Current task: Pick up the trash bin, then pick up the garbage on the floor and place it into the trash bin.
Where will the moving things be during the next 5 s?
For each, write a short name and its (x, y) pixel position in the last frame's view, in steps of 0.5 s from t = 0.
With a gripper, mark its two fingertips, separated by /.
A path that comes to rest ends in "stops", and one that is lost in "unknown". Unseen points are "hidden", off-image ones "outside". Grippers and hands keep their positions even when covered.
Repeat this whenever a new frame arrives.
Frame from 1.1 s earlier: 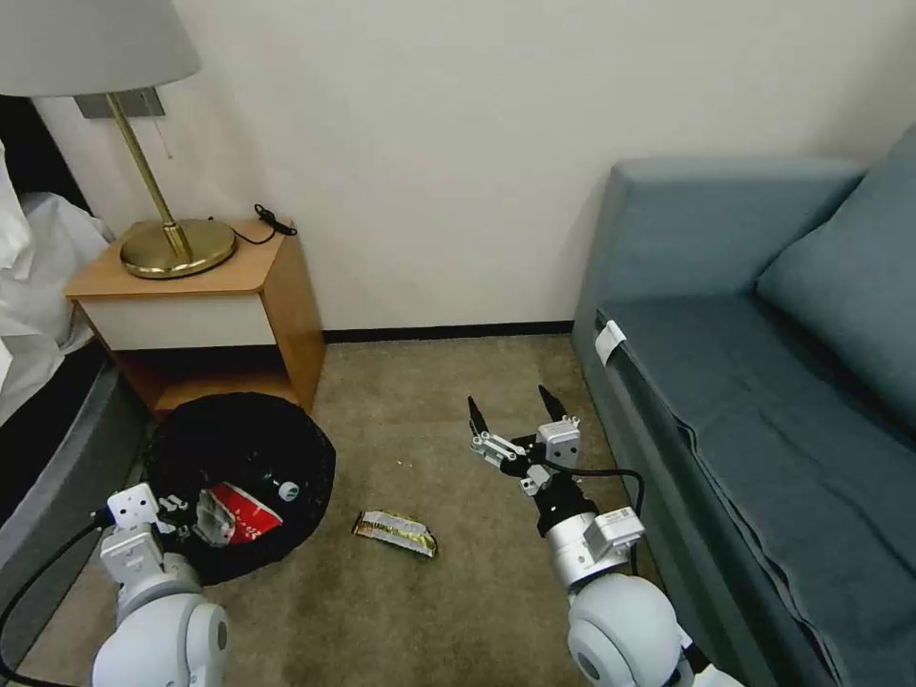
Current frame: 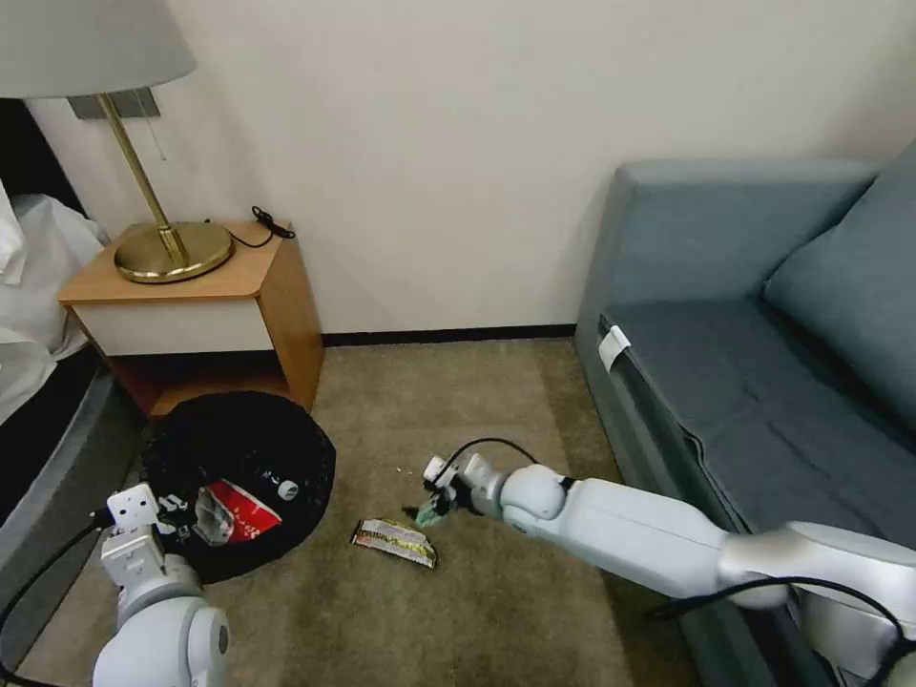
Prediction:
trash bin with black liner: (239, 487) (240, 488) (242, 489) (242, 488) (243, 487) (244, 487) (247, 489) (249, 491) (259, 494) (261, 494) (265, 489)
yellow snack wrapper: (394, 542) (394, 542) (394, 542) (394, 542) (392, 540) (390, 537) (396, 511) (405, 478) (356, 404) (265, 443) (253, 471)
robot's left gripper: (151, 489)/(152, 488) (155, 490)/(156, 489) (156, 491)/(158, 490) (156, 489)/(158, 489) (157, 489)/(159, 488) (160, 489)/(161, 488) (162, 488)/(163, 488) (166, 490)/(168, 490) (178, 492)/(180, 492) (182, 493)/(183, 493) (186, 488)/(187, 487)
robot's right gripper: (433, 465)/(407, 508) (427, 518)/(407, 562) (431, 533)/(410, 576) (436, 532)/(417, 575) (432, 537)/(420, 564) (425, 552)/(425, 554) (424, 548)/(424, 548) (436, 501)/(436, 501) (398, 412)/(398, 412) (296, 476)/(295, 476) (295, 485)/(290, 494)

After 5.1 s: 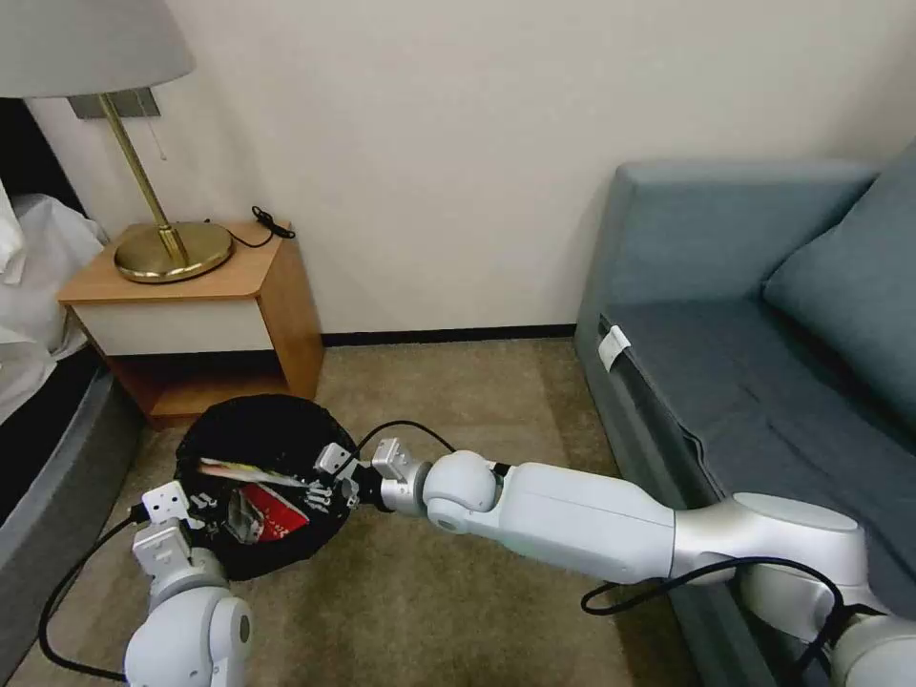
trash bin with black liner: (266, 488) (281, 497) (293, 516) (295, 525) (293, 523) (293, 522) (293, 522) (293, 522) (293, 522) (294, 521) (296, 514)
yellow snack wrapper: (255, 475) (277, 495) (291, 520) (290, 530) (282, 522) (279, 517) (279, 517) (279, 517) (279, 517) (280, 515) (282, 510)
robot's left gripper: (186, 488)/(187, 488) (194, 493)/(196, 493) (227, 528)/(228, 527) (234, 553)/(235, 552) (202, 528)/(229, 508) (195, 454)/(264, 439) (218, 443)/(291, 438) stops
robot's right gripper: (300, 476)/(291, 491) (311, 429)/(282, 472) (356, 375)/(318, 422) (380, 381)/(342, 426) (400, 394)/(361, 436) (474, 317)/(421, 344) (671, 334)/(591, 335) (673, 390)/(592, 383) stops

